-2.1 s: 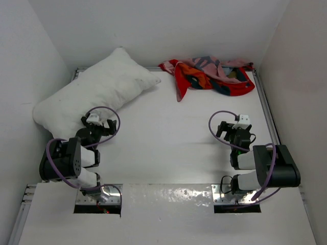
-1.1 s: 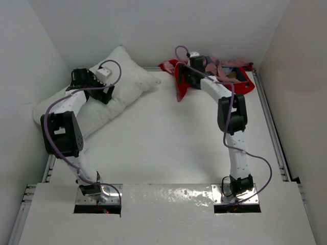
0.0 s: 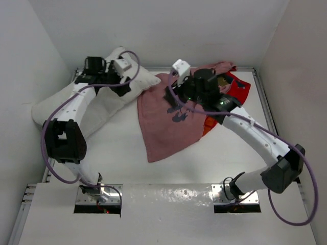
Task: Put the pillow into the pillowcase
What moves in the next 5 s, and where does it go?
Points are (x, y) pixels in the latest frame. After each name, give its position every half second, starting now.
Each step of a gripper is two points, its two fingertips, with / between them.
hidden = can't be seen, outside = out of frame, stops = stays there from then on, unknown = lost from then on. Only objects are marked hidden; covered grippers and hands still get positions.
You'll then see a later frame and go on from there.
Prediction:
red patterned pillowcase: (188, 107) (187, 107) (186, 107) (184, 104) (180, 107) (177, 114) (177, 114) (179, 111) (197, 92) (219, 85) (210, 119)
robot's left gripper: (122, 79)/(131, 89) (142, 101)/(148, 112) (137, 100)/(143, 111) (119, 75)/(129, 84) (119, 71)/(129, 80) (136, 89)/(140, 93) (151, 103)/(157, 111) (160, 105)/(160, 105) (176, 30)/(176, 30) (183, 34)/(183, 34) (166, 106)/(166, 106)
robot's right gripper: (165, 94)/(176, 84) (217, 88)/(230, 92) (230, 87)/(230, 87) (217, 37)/(217, 37) (228, 124)/(244, 134) (183, 100)/(193, 96) (176, 118)/(181, 115) (184, 110)/(184, 110) (236, 42)/(236, 42) (245, 51)/(245, 51) (201, 98)/(212, 97)

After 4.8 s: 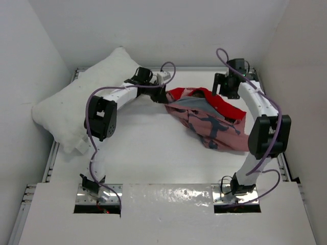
white pillow: (93, 97) (93, 97) (93, 97) (93, 97) (93, 97) (93, 97) (93, 98) (94, 100) (98, 116) (101, 121) (105, 126)
red patterned pillowcase: (211, 118) (209, 119) (205, 119) (206, 115) (208, 93) (208, 88) (201, 105) stops
robot's left gripper: (168, 101)/(168, 101) (165, 106)/(165, 106) (162, 102)/(162, 102) (163, 101)/(163, 101) (174, 53)/(174, 53) (167, 66)/(172, 70) (124, 60)/(136, 71) (129, 86)/(129, 86) (129, 122)/(128, 139) (136, 79)/(139, 95) (140, 126)/(140, 127)
robot's right gripper: (213, 94)/(227, 96) (185, 85)/(196, 81) (190, 97)/(200, 92) (196, 88)/(196, 88) (240, 26)/(240, 26) (214, 60)/(214, 60) (194, 75)/(194, 75) (194, 75)/(194, 75) (196, 79)/(196, 79) stops

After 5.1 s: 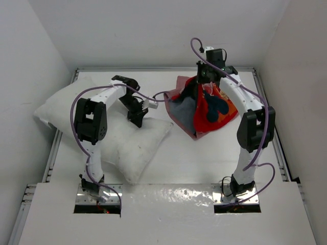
white pillow: (105, 127) (125, 121) (130, 114) (132, 109) (132, 107) (132, 107) (134, 105) (136, 104) (137, 104) (139, 111) (167, 126)
red patterned pillowcase: (202, 107) (201, 107) (203, 105) (204, 101) (205, 100) (206, 99) (209, 98) (208, 102) (207, 105) (206, 103) (198, 89)
robot's left gripper: (141, 127)/(141, 127) (162, 100)/(162, 100) (159, 79)/(159, 79) (149, 74)/(160, 78) (158, 80)/(160, 96) (158, 105)/(160, 113) (163, 97)/(163, 97) (167, 94)/(167, 94) (144, 65)/(152, 70) (123, 83)/(131, 86) (160, 114)/(163, 118)
robot's right gripper: (197, 79)/(197, 79) (181, 84)/(181, 84) (181, 96)/(181, 96) (180, 101)/(194, 95) (196, 121)/(209, 119) (200, 130)/(200, 130) (195, 117)/(195, 117) (170, 133)/(182, 127) (189, 83)/(189, 83) (185, 91)/(185, 91) (181, 83)/(181, 83)

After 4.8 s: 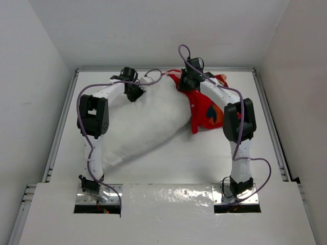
white pillow: (141, 118) (199, 136) (199, 135) (198, 132) (198, 126) (207, 110) (184, 110) (160, 117) (161, 121) (155, 121) (156, 120)
red patterned pillowcase: (206, 101) (188, 75) (187, 75) (190, 75) (193, 73) (176, 73) (161, 66) (161, 67) (155, 69) (149, 71) (147, 70)
robot's left gripper: (140, 103)/(144, 107) (164, 107)/(168, 111) (146, 86)/(154, 92) (152, 92)/(152, 92) (157, 88)/(157, 88) (166, 91)/(166, 92) (157, 74)/(157, 74) (156, 83)/(156, 83) (138, 98)/(139, 107) (147, 61)/(153, 71) (142, 60)/(150, 68)
robot's right gripper: (179, 87)/(179, 87) (182, 84)/(183, 84) (178, 79)/(195, 76) (170, 109)/(186, 105) (181, 90)/(181, 90) (190, 75)/(190, 75) (177, 65)/(177, 65) (163, 75)/(163, 75) (144, 82)/(158, 82) (167, 72)/(179, 70) (162, 88)/(174, 89)

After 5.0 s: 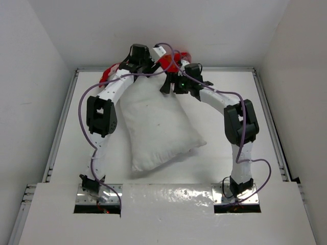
white pillow: (156, 120) (155, 118) (152, 116) (148, 120) (176, 125) (190, 126) (190, 125) (190, 125) (184, 116) (175, 108) (174, 107)
red patterned pillowcase: (147, 70) (146, 69) (146, 68) (146, 66) (160, 72) (166, 73) (165, 72) (166, 73) (164, 69) (150, 67) (134, 72)
robot's left gripper: (143, 60)/(150, 68) (138, 59)/(144, 63) (146, 61)/(146, 61) (157, 74)/(157, 74) (158, 99)/(158, 99) (139, 83)/(142, 88) (125, 89)/(134, 96) (133, 87)/(135, 88) (139, 90)/(139, 90) (142, 92)/(142, 92) (147, 88)/(147, 88)
robot's right gripper: (162, 89)/(174, 89) (157, 84)/(168, 86) (155, 85)/(156, 85) (150, 78)/(150, 78) (191, 85)/(191, 85) (197, 75)/(212, 82) (162, 84)/(179, 76) (153, 108)/(164, 98) (156, 86)/(156, 86) (156, 68)/(156, 68) (144, 60)/(144, 60)

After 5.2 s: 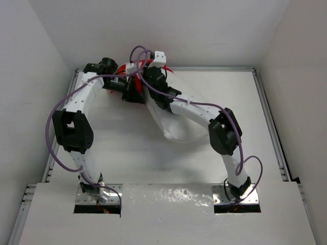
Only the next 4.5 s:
white pillow: (180, 106) (173, 112) (170, 115) (170, 115) (161, 123) (156, 130) (166, 125) (172, 123) (174, 122) (170, 118)
red patterned pillowcase: (135, 78) (114, 89) (113, 94) (112, 93) (111, 90) (117, 85) (127, 83) (132, 82) (134, 80) (134, 78)
robot's left gripper: (146, 102)/(146, 102) (134, 110)/(136, 119) (135, 70)/(137, 73) (145, 75)/(147, 77) (152, 70)/(152, 70) (159, 80)/(159, 80) (163, 94)/(164, 101) (116, 92)/(119, 94) (114, 115)/(126, 120) (121, 115)/(121, 115)
robot's right gripper: (144, 70)/(144, 70) (130, 95)/(139, 93) (149, 87)/(154, 84) (162, 76)/(174, 73) (146, 95)/(146, 95) (153, 80)/(153, 80) (171, 83)/(179, 88) (180, 76)/(189, 75) (139, 126)/(149, 111) (148, 117)/(148, 117)

